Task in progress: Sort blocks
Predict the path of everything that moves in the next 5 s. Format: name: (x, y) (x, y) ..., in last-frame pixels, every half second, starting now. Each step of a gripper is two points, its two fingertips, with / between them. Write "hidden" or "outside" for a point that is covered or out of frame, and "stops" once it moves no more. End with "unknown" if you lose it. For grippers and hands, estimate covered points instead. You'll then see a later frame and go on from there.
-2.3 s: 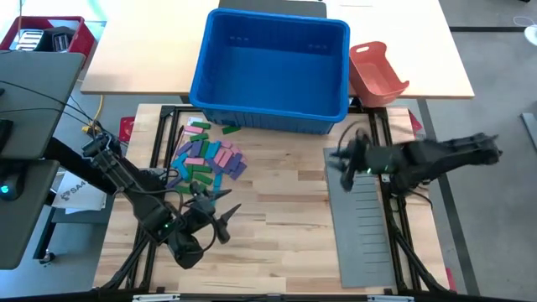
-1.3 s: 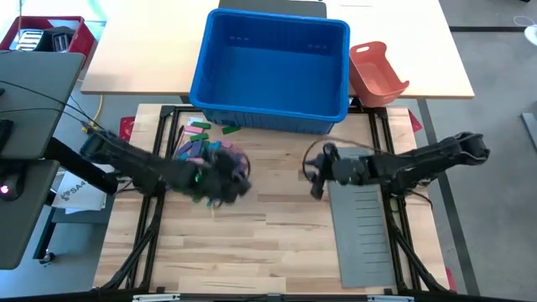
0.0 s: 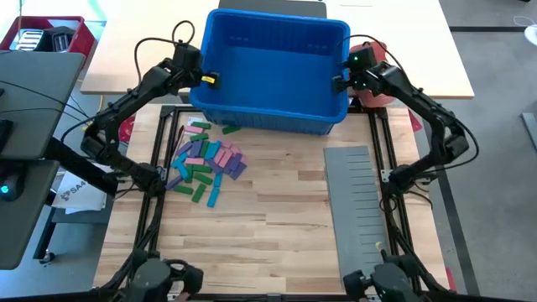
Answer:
blue plastic bin: (270, 70) (270, 73) (270, 76) (277, 79) (284, 81) (305, 90) (313, 97) (310, 102) (297, 106) (291, 105) (294, 104)
small salmon basket: (377, 74) (377, 74) (377, 74) (378, 74) (378, 74) hidden hidden (391, 69) (389, 69) (393, 72) (396, 73)
purple block: (237, 170) (237, 170) (237, 170) (237, 170) (237, 170) (237, 170) (237, 170) (235, 173) (230, 177) stops
robot's left gripper: (199, 73)/(214, 77) (194, 66)/(210, 69) (194, 77)/(208, 81) (206, 80)/(210, 81) (211, 89)/(216, 91) (232, 100)/(237, 101) (239, 122)/(245, 124) (230, 129)/(236, 132) (214, 126)/(221, 130) (206, 126)/(214, 129) (215, 122)/(222, 126)
robot's right gripper: (336, 81)/(352, 77) (332, 85)/(347, 80) (332, 85)/(347, 81) (340, 86)/(346, 84) (355, 91)/(362, 88) (372, 88)/(379, 86) (377, 93)/(384, 90) (373, 96)/(379, 93) (358, 99)/(364, 97) (351, 98)/(357, 96) (359, 99)/(365, 97)

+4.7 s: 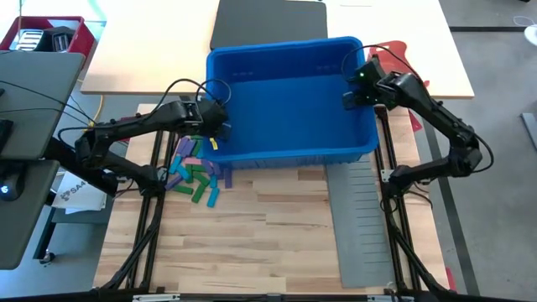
blue plastic bin: (291, 104) (295, 103) (292, 110) (306, 109) (291, 115) (287, 116) (303, 114) (305, 110) (299, 116) (289, 123) (280, 123)
green block: (199, 193) (199, 193) (196, 196) (196, 196) (192, 202) (180, 222) stops
green block: (183, 190) (183, 190) (183, 190) (183, 190) (181, 192) (174, 203) stops
green block: (201, 178) (201, 178) (197, 179) (197, 179) (195, 183) (188, 198) stops
blue block: (213, 197) (213, 197) (213, 199) (213, 199) (213, 201) (214, 211) stops
blue block: (213, 180) (213, 180) (209, 180) (209, 180) (208, 187) (205, 212) stops
robot's left gripper: (210, 122)/(218, 125) (215, 118)/(222, 122) (216, 118)/(224, 122) (227, 127)/(235, 131) (213, 134)/(221, 138) (211, 131)/(220, 135) (231, 128)/(239, 133) (231, 121)/(239, 126) (224, 131)/(234, 137) (213, 133)/(222, 139) (200, 126)/(212, 133)
robot's right gripper: (355, 97)/(361, 95) (360, 97)/(366, 95) (359, 103)/(365, 101) (368, 104)/(375, 102) (351, 111)/(356, 110) (350, 112)/(356, 110) (368, 111)/(374, 109) (367, 109)/(373, 107) (362, 118)/(368, 116) (346, 127)/(355, 122) (340, 124)/(349, 119)

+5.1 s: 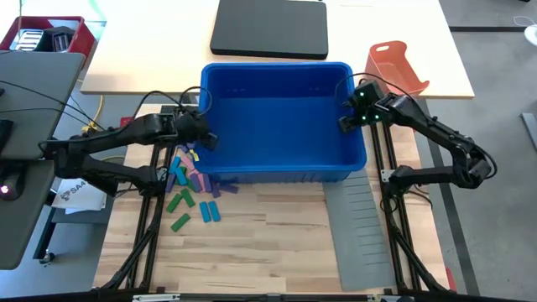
grey slotted divider: (355, 216) (355, 216) (355, 216) (355, 216) (336, 220) (313, 226) (300, 217) (300, 217) (294, 235) stops
grey slotted divider: (353, 216) (353, 216) (353, 216) (353, 216) (343, 216) (330, 216) (316, 213) (316, 213) (313, 215) stops
robot's left gripper: (198, 124)/(211, 131) (189, 116)/(203, 123) (212, 121)/(221, 131) (237, 171)/(241, 182) (255, 211)/(258, 222) (266, 214)/(269, 225) (267, 222)/(270, 232) (284, 232)/(285, 242) (289, 258)/(288, 267) (292, 254)/(293, 264) (288, 251)/(290, 261)
robot's right gripper: (338, 121)/(348, 115) (341, 110)/(351, 104) (338, 130)/(347, 119) (329, 219)/(330, 205) (349, 261)/(354, 251) (317, 267)/(323, 258) (296, 268)/(298, 256) outside/(313, 291) outside outside outside

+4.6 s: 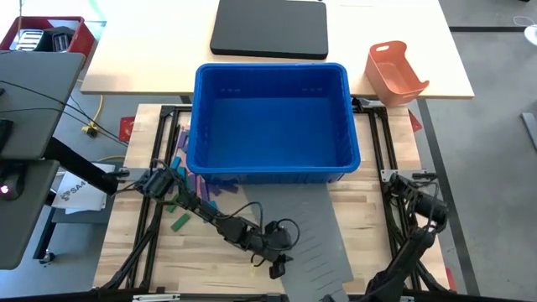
grey slotted divider: (293, 239) (292, 239) (296, 238) (293, 236) (296, 237) (305, 246) (307, 247) (287, 222) (284, 219) (282, 217) (291, 262)
robot's left gripper: (290, 251)/(292, 261) (288, 252)/(290, 261) (292, 259)/(294, 268) (292, 261)/(294, 270) (297, 265)/(298, 276) (309, 255)/(310, 268) (293, 277)/(294, 292) (307, 283)/outside (297, 274)/(297, 284) (293, 275)/(293, 276) (274, 299)/(274, 300)
robot's right gripper: outside outside outside outside outside outside outside (313, 274)/(313, 274) (304, 273)/(304, 273) (310, 283)/(311, 278) outside

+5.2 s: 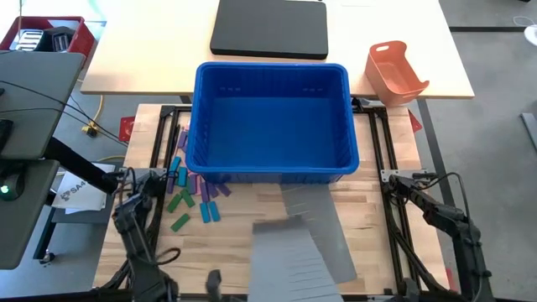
grey slotted divider: (294, 283) (293, 280) (280, 291) (276, 297) (282, 277) (286, 243) (288, 227) (293, 227) (293, 228) (288, 227) (283, 225)
grey slotted divider: (313, 215) (313, 215) (313, 215) (313, 215) (313, 215) (317, 203) (323, 191) stops
robot's left gripper: outside outside outside outside (236, 295)/(239, 300) (231, 279)/(234, 289) (225, 280)/(227, 288) (260, 245)/(266, 264) (258, 264)/(258, 265) (237, 260)/(237, 260) (223, 266)/(223, 266)
robot's right gripper: outside (325, 287)/(328, 266) (312, 268)/(313, 250) (301, 290)/(301, 283) (307, 269)/(307, 269) (306, 242)/(306, 242) (301, 229)/(301, 229) (299, 233)/(299, 233) (301, 238)/(301, 238) (315, 261)/(313, 247) (348, 285)/(345, 269)

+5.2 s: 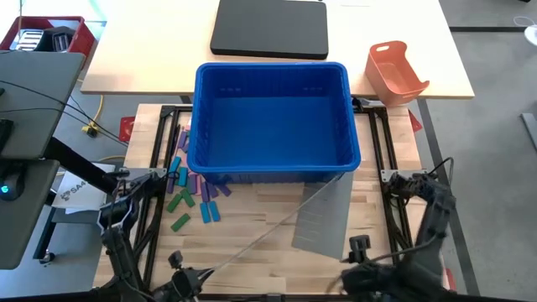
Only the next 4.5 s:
grey slotted divider: (277, 226) (262, 240) (260, 245) (257, 250) (258, 235) (263, 191) (267, 146) (271, 124) (276, 104) (280, 93)
robot's left gripper: (211, 271)/(211, 271) (192, 281)/(192, 281) (188, 285)/(188, 285) (187, 289)/(187, 289) (192, 286)/(192, 286) (211, 233)/(211, 233) (196, 140)/(196, 140) (183, 131)/(183, 131) (201, 120)/(201, 120) (205, 100)/(205, 100)
robot's right gripper: (342, 273)/(340, 258) (335, 239)/(335, 226) (327, 213)/(329, 197) (316, 218)/(314, 202) (322, 227)/(322, 226) (357, 199)/(357, 199) (350, 162)/(350, 162) (362, 127)/(362, 127) (347, 116)/(347, 116) (343, 106)/(343, 106)

